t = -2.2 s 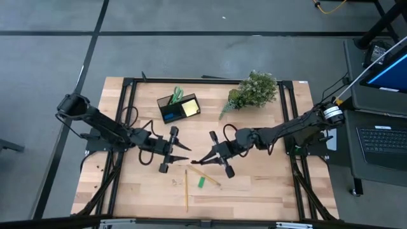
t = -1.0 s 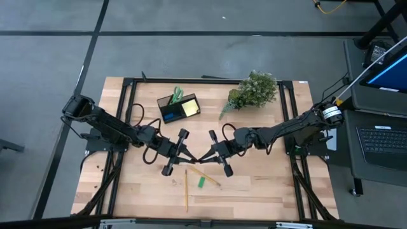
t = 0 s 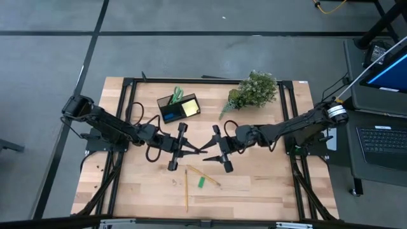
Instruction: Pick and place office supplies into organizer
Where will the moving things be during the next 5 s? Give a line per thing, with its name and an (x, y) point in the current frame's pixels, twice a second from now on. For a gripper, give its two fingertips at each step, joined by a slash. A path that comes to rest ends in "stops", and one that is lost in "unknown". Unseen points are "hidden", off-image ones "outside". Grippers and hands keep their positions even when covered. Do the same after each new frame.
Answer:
dark pen: (200, 151) (200, 137) hidden hidden hidden hidden hidden hidden hidden hidden hidden
robot's left gripper: (200, 151)/(199, 152) (198, 126)/(199, 128) (187, 101)/(188, 102) (179, 88)/(180, 88) (170, 88)/(171, 88) (166, 93)/(167, 93) (166, 96)/(168, 97) (165, 96)/(169, 97) (170, 93)/(174, 95) (180, 111)/(181, 114) (182, 132)/(182, 132)
robot's right gripper: (203, 160)/(200, 150) (212, 136)/(213, 127) (214, 132)/(214, 132) (213, 139)/(213, 139) (211, 142)/(211, 142) (211, 142)/(211, 142) (211, 142)/(211, 142) (210, 142)/(210, 142) (210, 142)/(210, 142) (211, 154)/(211, 154) (217, 168)/(217, 168)

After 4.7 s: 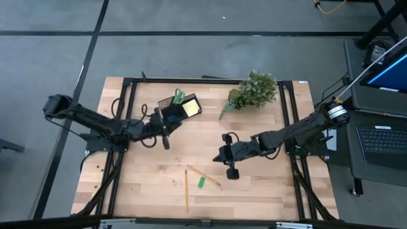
robot's left gripper: (182, 122)/(182, 124) (181, 137)/(181, 138) (178, 149)/(177, 149) stops
robot's right gripper: (213, 161)/(213, 161) (216, 174)/(216, 174) (213, 184)/(213, 182) (211, 179)/(212, 174) (213, 184)/(214, 179) (213, 186)/(214, 181) (214, 183)/(216, 178) (217, 179)/(218, 175) stops

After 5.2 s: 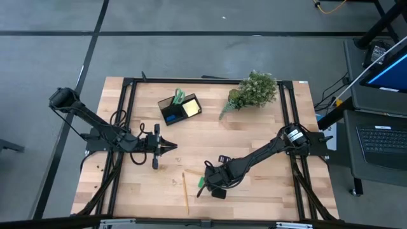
robot's right gripper: (218, 178)/(218, 177) (216, 178)/(216, 178) (214, 174)/(214, 173) (206, 177)/(207, 174) (204, 176)/(205, 170) (206, 180)/(206, 173) (206, 180)/(207, 174) (206, 178)/(207, 172) stops

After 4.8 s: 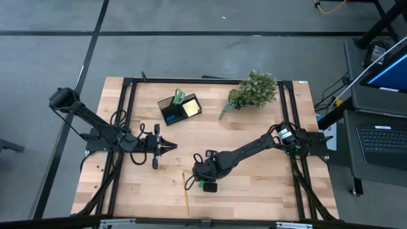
robot's right gripper: (206, 175)/(206, 169) (206, 176)/(206, 170) (206, 178)/(206, 172) (206, 177)/(206, 173) (205, 177)/(206, 174) (205, 176)/(206, 174) (205, 175)/(206, 174) (205, 175)/(205, 174) (205, 174)/(205, 174) (205, 174)/(206, 173) (207, 164)/(207, 163)

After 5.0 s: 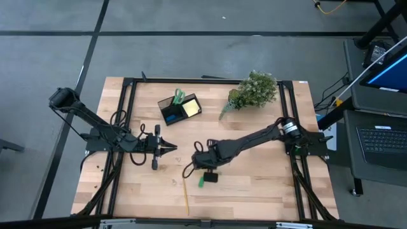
robot's left gripper: (178, 147)/(178, 149) (186, 149)/(186, 150) (194, 157)/(194, 157) (202, 160)/(202, 164) (202, 165)/(201, 172) (202, 168)/(201, 175) stops
robot's right gripper: (207, 164)/(207, 163) (211, 148)/(211, 148) (220, 148)/(220, 148) (226, 154)/(226, 153) stops

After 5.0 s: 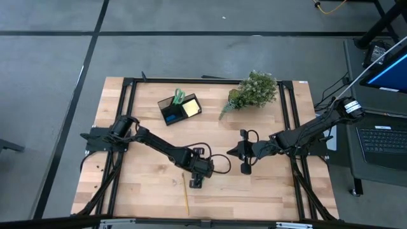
yellow pencil: (202, 172) (202, 172) (202, 172) (202, 172) (202, 172) (202, 172) (201, 172) (200, 162) (200, 150) (190, 128) (181, 109)
robot's left gripper: (201, 169)/(201, 175) (200, 170)/(199, 175) (199, 171)/(198, 176) (199, 172)/(198, 174) (199, 172)/(199, 174) (199, 172)/(199, 173) (198, 171)/(198, 171) (198, 166)/(198, 166) (199, 154)/(199, 154) (194, 128)/(194, 129) (184, 109)/(185, 110)

